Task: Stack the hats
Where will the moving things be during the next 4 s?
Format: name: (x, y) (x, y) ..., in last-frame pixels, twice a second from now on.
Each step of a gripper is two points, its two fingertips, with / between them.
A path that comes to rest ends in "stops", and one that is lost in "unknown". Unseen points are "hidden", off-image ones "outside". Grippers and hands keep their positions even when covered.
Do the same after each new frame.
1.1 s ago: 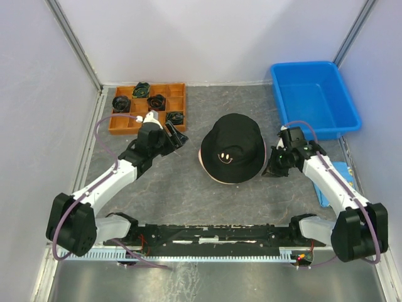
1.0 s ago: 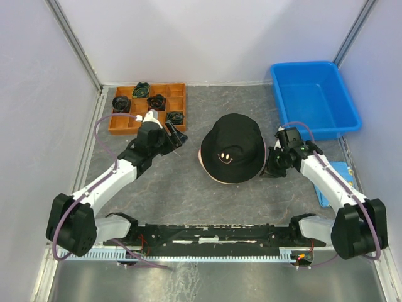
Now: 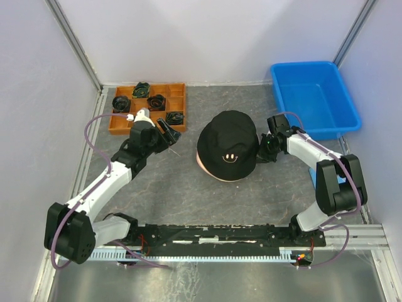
robot's left gripper: (168, 141)/(179, 133) (160, 141)/(176, 133) (134, 146)/(154, 139) (123, 152)/(143, 147) (130, 151)/(149, 149) (131, 145)/(151, 145) (131, 145)/(151, 145) (131, 145)/(150, 144) (129, 144)/(148, 142)
robot's right gripper: (255, 162)/(255, 162) (266, 156)/(266, 156) (272, 160)/(293, 167) (273, 164)/(294, 170) (271, 161)/(292, 166) (276, 160)/(297, 164) (277, 149)/(298, 150) (277, 141)/(297, 142) (278, 142)/(298, 144)

